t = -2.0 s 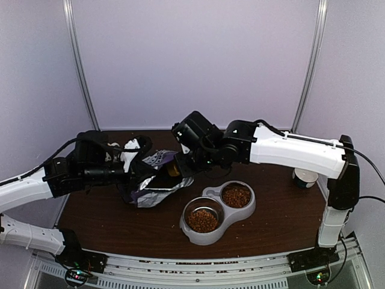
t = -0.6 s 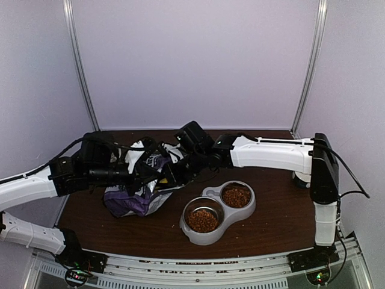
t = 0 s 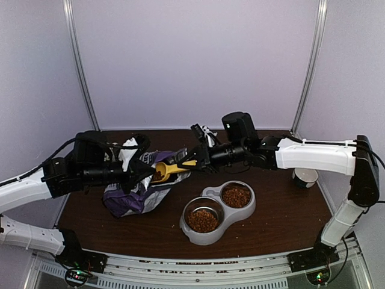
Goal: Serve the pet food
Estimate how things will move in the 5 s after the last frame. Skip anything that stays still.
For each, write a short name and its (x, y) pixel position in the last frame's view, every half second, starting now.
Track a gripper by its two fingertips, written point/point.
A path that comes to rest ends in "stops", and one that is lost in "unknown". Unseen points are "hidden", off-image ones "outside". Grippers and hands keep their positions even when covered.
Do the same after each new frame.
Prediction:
yellow plastic scoop: (170, 170) (180, 166) (185, 165) (188, 162) (192, 152) (203, 148) (221, 168) (227, 196) (233, 201) (238, 203) (239, 200)
left gripper: (155, 170)/(155, 173) (152, 167)/(152, 170) (150, 165)/(149, 168) (147, 163)/(147, 165) (146, 162)/(146, 164) (146, 161)/(145, 163) (145, 160)/(144, 163) (143, 159)/(143, 161) stops
right gripper: (178, 163)/(179, 167) (197, 160)/(197, 164) (205, 160)/(205, 164) (211, 158)/(211, 162) (216, 150)/(216, 154) (228, 148)/(228, 152) (245, 169)/(245, 172) (249, 193)/(249, 197) (253, 196)/(253, 200) (256, 197)/(256, 200) (256, 194)/(257, 197)

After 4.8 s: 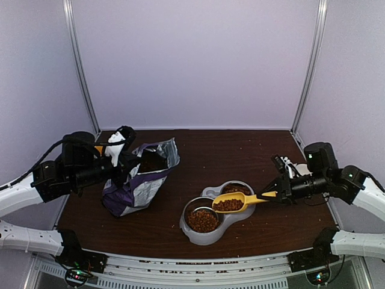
yellow plastic scoop: (239, 201) (239, 199) (239, 197) (239, 195) (233, 198) (231, 200) (231, 187) (247, 168) (257, 168) (256, 176) (256, 182)
right gripper: (256, 194)/(257, 198) (256, 192)/(257, 195) (256, 189)/(257, 193) (256, 187)/(257, 190) (248, 189)/(250, 193) (243, 190)/(245, 194) (244, 180)/(245, 183) (256, 167)/(257, 171) (263, 171)/(264, 175) (262, 178)/(264, 185) (259, 182)/(263, 192)

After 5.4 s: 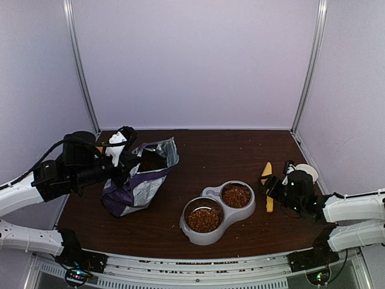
purple and white pet food bag: (139, 176) (139, 176) (139, 176) (139, 176) (139, 177) (143, 177) (153, 178) (162, 178) (164, 181) stops
left gripper: (141, 158)/(141, 161) (141, 158)/(140, 161) (140, 158)/(140, 161) (140, 159)/(140, 161) (140, 159)/(140, 162) (142, 159)/(141, 161) (147, 156)/(145, 159) (151, 154)/(150, 156) (150, 156)/(148, 159) (154, 153)/(148, 158) (149, 164)/(142, 168)
right gripper: (259, 178)/(262, 190) (219, 158)/(220, 164) (183, 149)/(183, 152) (171, 156)/(171, 159) (172, 154)/(172, 157) (176, 153)/(177, 156) (185, 148)/(186, 151) (193, 144)/(195, 147) (183, 150)/(186, 155) stops

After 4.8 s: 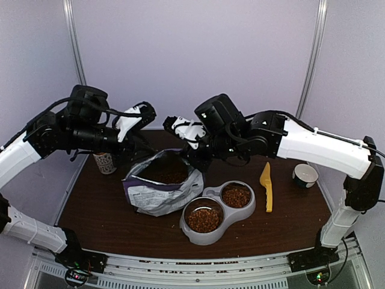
purple and white pet food bag: (165, 182) (166, 181) (167, 181) (166, 179) (162, 176) (158, 175) (150, 175) (142, 177) stops
left gripper: (158, 151)/(147, 157) (142, 180)/(138, 183) (141, 185)/(137, 188) (136, 173)/(134, 176) (130, 166)/(128, 168) (125, 163)/(124, 166) (114, 157)/(112, 159) (107, 155)/(106, 158) stops
right gripper: (179, 152)/(185, 158) (181, 148)/(183, 151) (183, 145)/(186, 148) (191, 140)/(192, 143) (194, 155)/(195, 158) (188, 161)/(189, 164) (185, 164)/(185, 167) (179, 173)/(180, 176) (179, 160)/(180, 163) (173, 153)/(174, 156) (166, 154)/(167, 157)

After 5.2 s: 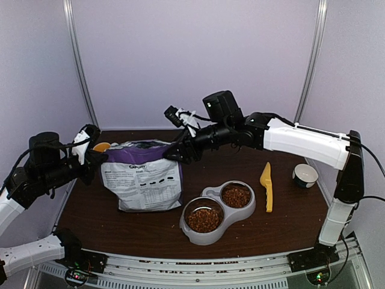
purple and white pet food bag: (144, 176) (144, 176) (143, 177) (142, 179) (141, 186) (150, 191) (156, 191) stops
grey double pet bowl: (217, 212) (217, 212) (217, 212) (217, 212) (218, 212) (226, 212) (232, 211) stops
left gripper: (108, 155)/(107, 158) (108, 155)/(107, 158) (107, 156)/(106, 159) (106, 157)/(104, 160) (102, 166)/(101, 168) (110, 171)/(109, 173) (129, 145)/(131, 160) (147, 141)/(148, 158) (162, 169)/(157, 172) (162, 165)/(160, 167) (162, 165)/(160, 168)
right gripper: (162, 154)/(164, 157) (159, 157)/(161, 160) (159, 157)/(161, 160) (160, 157)/(162, 160) (161, 161)/(163, 164) (173, 164)/(174, 168) (180, 165)/(181, 169) (180, 165)/(181, 169) (179, 165)/(180, 168) (179, 164)/(180, 167) (177, 159)/(178, 162)

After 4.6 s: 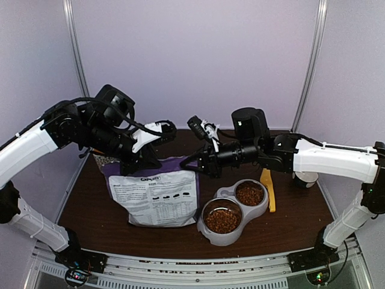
left gripper: (162, 164)/(160, 167) (162, 166)/(160, 168) (162, 166)/(160, 168) (163, 167)/(160, 169) (163, 166)/(160, 169) (162, 165)/(161, 167) (163, 168)/(160, 171) (178, 167)/(174, 170) (180, 166)/(178, 169) (174, 165)/(172, 167) (169, 164)/(166, 167)
right gripper: (179, 164)/(180, 167) (177, 158)/(178, 161) (172, 163)/(173, 167) (170, 166)/(171, 170) (171, 165)/(172, 169) (179, 161)/(180, 165) (181, 160)/(182, 164) stops

